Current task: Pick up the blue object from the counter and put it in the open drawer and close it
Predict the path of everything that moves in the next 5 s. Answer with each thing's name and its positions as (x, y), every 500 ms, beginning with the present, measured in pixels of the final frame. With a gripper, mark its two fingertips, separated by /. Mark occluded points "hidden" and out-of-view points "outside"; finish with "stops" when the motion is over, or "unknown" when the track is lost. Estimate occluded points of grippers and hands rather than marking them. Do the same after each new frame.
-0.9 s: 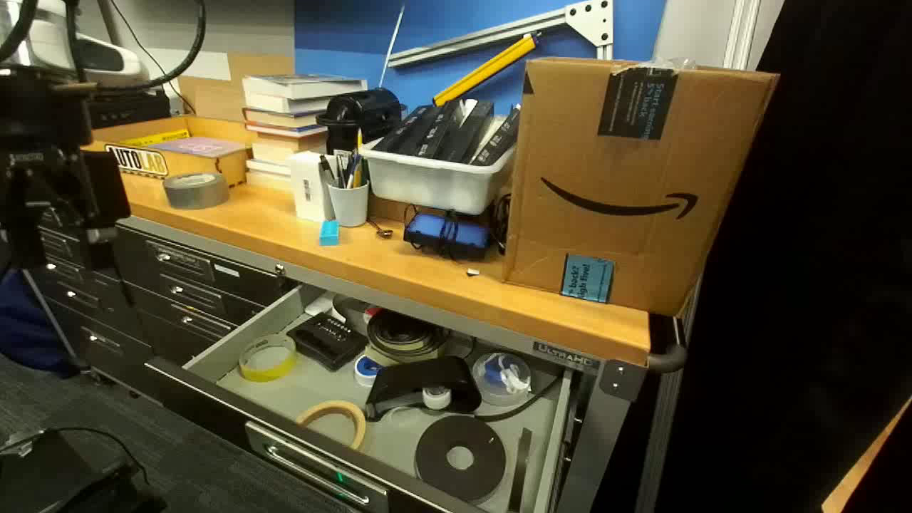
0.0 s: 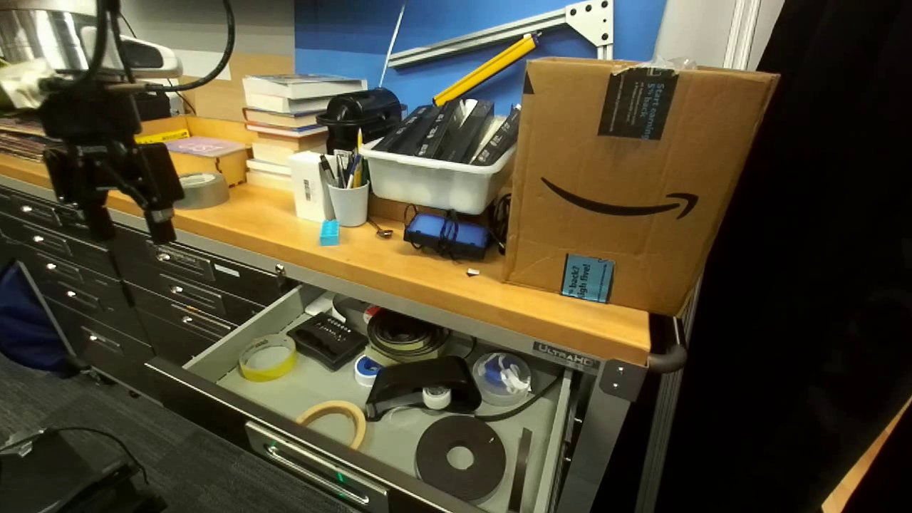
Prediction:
blue toy brick: (329, 232) (329, 232) (329, 232) (329, 232) (327, 232) (304, 248) (283, 325) (274, 385) (272, 399) (272, 399) hidden
black drawer with metal handle: (373, 405) (373, 405) (373, 405) (373, 405) (373, 405) (373, 405) (373, 405) (373, 405) (373, 405) (379, 400) (407, 379)
gripper: (166, 241)/(110, 240) (264, 210)/(224, 209) (323, 221)/(285, 217) (347, 236)/(308, 231) (348, 241)/(324, 237) (320, 249)/(304, 245) (283, 320)/(271, 312) (272, 372)/(252, 346) (197, 463)/(162, 421) (204, 480)/(178, 437) (254, 411)/(244, 375)

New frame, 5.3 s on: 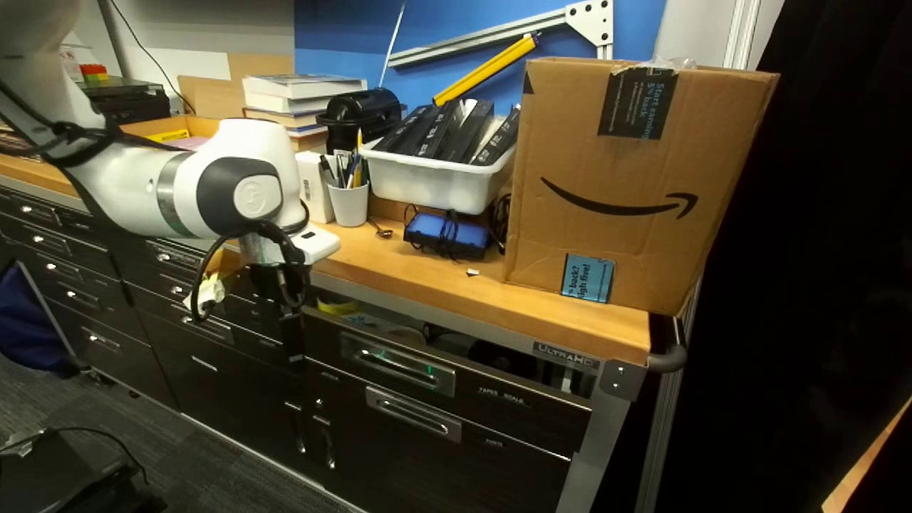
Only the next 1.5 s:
gripper: (297, 372)/(292, 342) (325, 334)/(325, 310) (271, 300)/(272, 279) (198, 270)/(187, 250)

